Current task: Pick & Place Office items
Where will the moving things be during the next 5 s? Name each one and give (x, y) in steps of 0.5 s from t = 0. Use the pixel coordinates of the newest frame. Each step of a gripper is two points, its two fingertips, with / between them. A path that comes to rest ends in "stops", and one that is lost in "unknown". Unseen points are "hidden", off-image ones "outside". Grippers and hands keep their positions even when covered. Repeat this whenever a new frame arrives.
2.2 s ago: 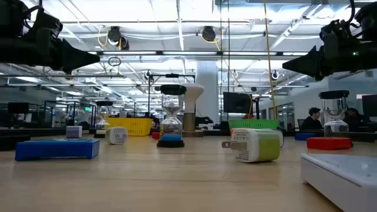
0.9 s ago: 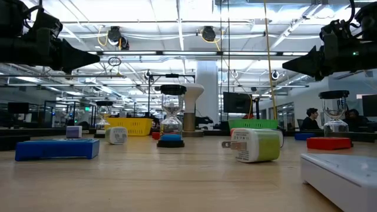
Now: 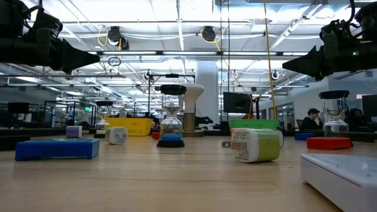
robot's left gripper: (100, 59)/(100, 59) (100, 59)/(100, 59) (100, 59)/(100, 59) (100, 59)/(100, 58) (100, 45)/(99, 44) (108, 46)/(108, 45) (100, 71)/(104, 68) (92, 89)/(106, 86) (96, 101)/(111, 99) (98, 106)/(112, 105) (98, 106)/(110, 105)
robot's right gripper: (284, 78)/(284, 78) (284, 78)/(284, 78) (284, 78)/(284, 78) (285, 45)/(285, 45) (278, 46)/(278, 46) (263, 48)/(263, 48) (261, 49)/(261, 49) (253, 60)/(253, 60) stops

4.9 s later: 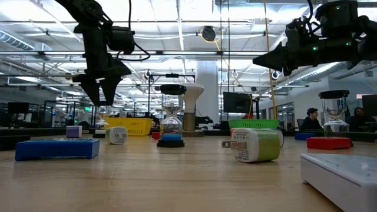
small hourglass with black caps: (104, 120) (103, 120) (110, 100) (117, 81) (120, 104) (120, 120) stops
robot's left gripper: (98, 106)/(109, 105) (95, 110)/(107, 110) (96, 109)/(104, 109) (113, 83)/(122, 82) (117, 109)/(126, 109) (115, 110)/(125, 111) (116, 106)/(127, 108) (126, 82)/(133, 81) (146, 78)/(146, 77) (147, 65)/(146, 64) (147, 64)/(147, 63)
robot's right gripper: (252, 59)/(252, 59) (252, 60)/(252, 60) (252, 60)/(252, 60) (252, 60)/(252, 60) (252, 59)/(252, 59) (252, 59)/(252, 59) (252, 59)/(252, 59) (252, 54)/(252, 54) (249, 55)/(249, 55) (247, 64)/(247, 64) (227, 68)/(228, 68)

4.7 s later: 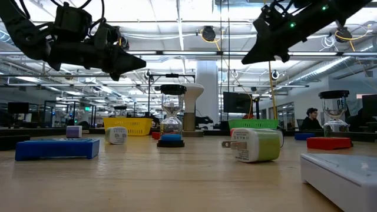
robot's right gripper: (241, 62)/(241, 62) (227, 66)/(227, 66) (237, 84)/(237, 84) (254, 112)/(254, 112) (255, 109)/(252, 109) (249, 121)/(242, 119) (256, 136)/(247, 134) (254, 138)/(250, 137) (264, 129)/(268, 127) (273, 136)/(281, 132) (275, 142)/(284, 139)

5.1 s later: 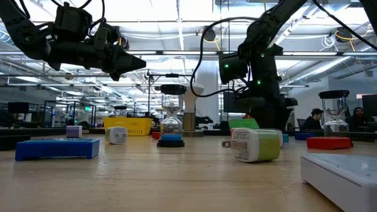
teal whiteboard eraser: (274, 138) (276, 109) (304, 73) (359, 37) hidden hidden hidden hidden hidden hidden hidden
robot's right gripper: (276, 143)/(284, 141) (271, 121)/(279, 120) (286, 73)/(297, 76) outside outside outside outside outside outside outside (254, 54)/(254, 54)

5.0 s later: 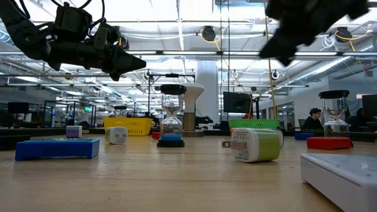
pink and white charger: (240, 135) (240, 135) (240, 135) (241, 135) (242, 135) (244, 130) (254, 116) (277, 129) (278, 136) stops
robot's left gripper: (147, 65)/(146, 64) (147, 63)/(147, 62) (147, 65)/(147, 64) (148, 78)/(148, 78) (152, 77)/(152, 77) (152, 74)/(152, 74) (152, 79)/(152, 78) stops
robot's right gripper: (254, 54)/(254, 54) (234, 91)/(234, 92) (246, 121)/(251, 122) (242, 131)/(246, 130) (247, 134)/(249, 134) (247, 130)/(248, 130) (272, 110)/(273, 110) (295, 120)/(295, 120) (285, 120)/(288, 120) (272, 108)/(272, 107) (279, 123)/(274, 122)

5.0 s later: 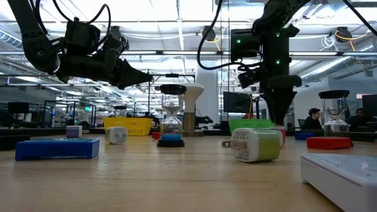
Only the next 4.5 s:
pink and white charger: (277, 137) (277, 137) (267, 122) (248, 107) (242, 117) hidden hidden hidden hidden hidden
robot's right gripper: (279, 123)/(274, 122) (279, 131)/(276, 130) (271, 123)/(270, 123) (239, 95)/(245, 96) (238, 119)/(244, 119) (236, 121)/(242, 122) (236, 124)/(244, 125) (231, 121)/(241, 123) (232, 90)/(235, 91) (231, 81)/(232, 81)

